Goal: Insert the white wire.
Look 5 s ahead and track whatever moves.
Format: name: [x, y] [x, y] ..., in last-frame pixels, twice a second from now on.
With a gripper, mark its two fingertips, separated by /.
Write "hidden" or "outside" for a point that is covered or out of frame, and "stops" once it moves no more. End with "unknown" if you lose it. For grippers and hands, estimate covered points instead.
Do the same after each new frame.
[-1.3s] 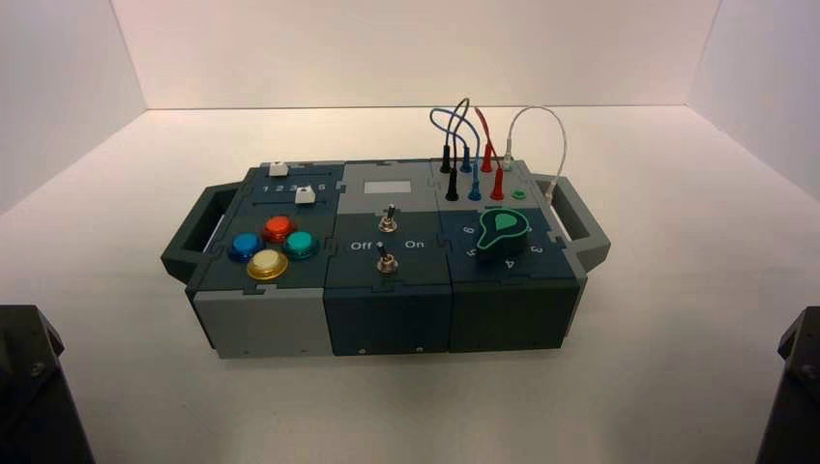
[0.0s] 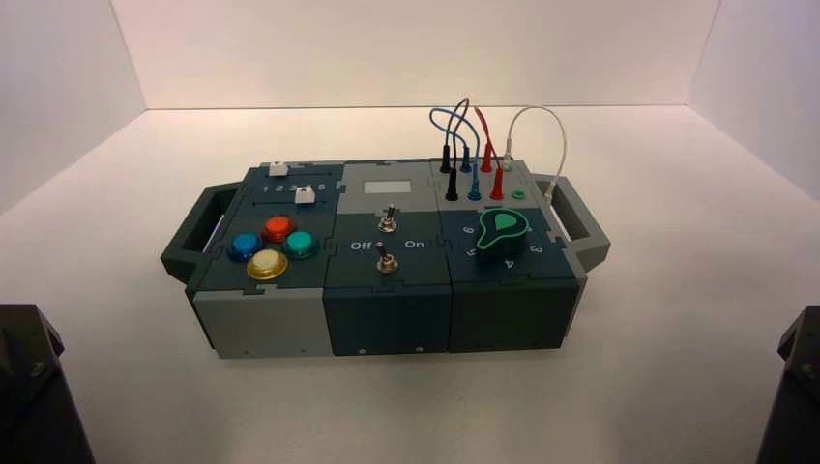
robot's left gripper: outside [289, 68]/[289, 68] [367, 119]/[367, 119] [404, 143]/[404, 143] stops
robot's right gripper: outside [707, 33]/[708, 33] [631, 132]/[637, 134] [558, 150]/[648, 171] [541, 152]/[622, 169] [527, 185]/[606, 198] [518, 184]/[595, 195] [518, 192]/[588, 202] [534, 190]/[571, 196] [547, 189]/[562, 191] [555, 164]/[569, 166]

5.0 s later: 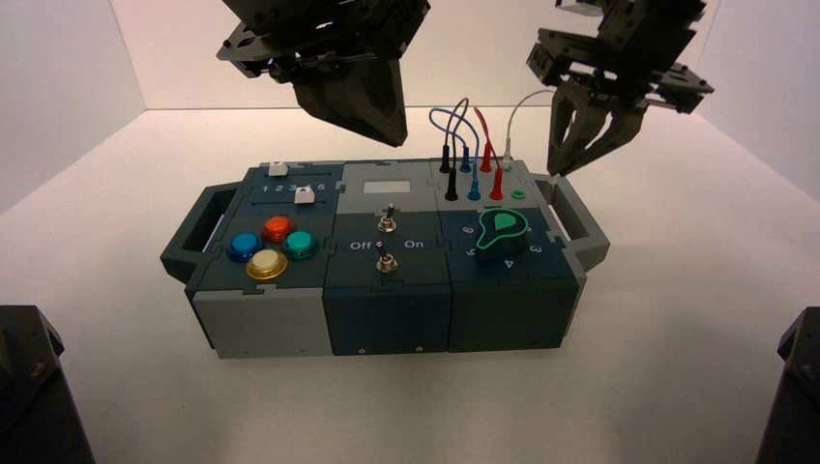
white wire: [539, 137] [536, 129] [532, 126] [527, 130] [524, 134] [525, 137] [525, 138] [525, 142] [522, 142] [516, 149] [515, 153]
robot's right gripper: [556, 163]/[569, 165] [558, 143]/[572, 145] [539, 135]/[552, 138] [525, 149]/[538, 151] [522, 152]/[535, 154] [524, 156]/[537, 158] [525, 159]/[538, 161] [526, 168]/[538, 169] [513, 172]/[525, 173] [510, 183]/[523, 184] [504, 195]/[517, 196]

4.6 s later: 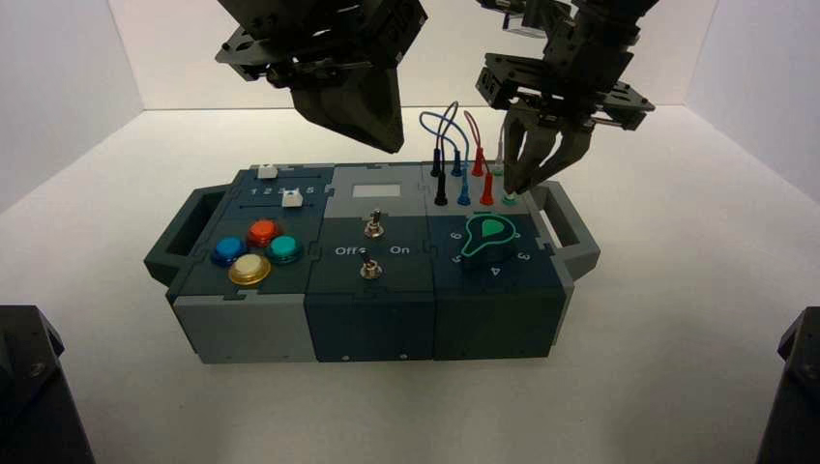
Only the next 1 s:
robot's left gripper: [400, 147]/[400, 147] [399, 146]/[399, 146] [384, 138]/[384, 138]
robot's right gripper: [507, 186]/[520, 187] [504, 196]/[516, 197] [484, 210]/[554, 210]

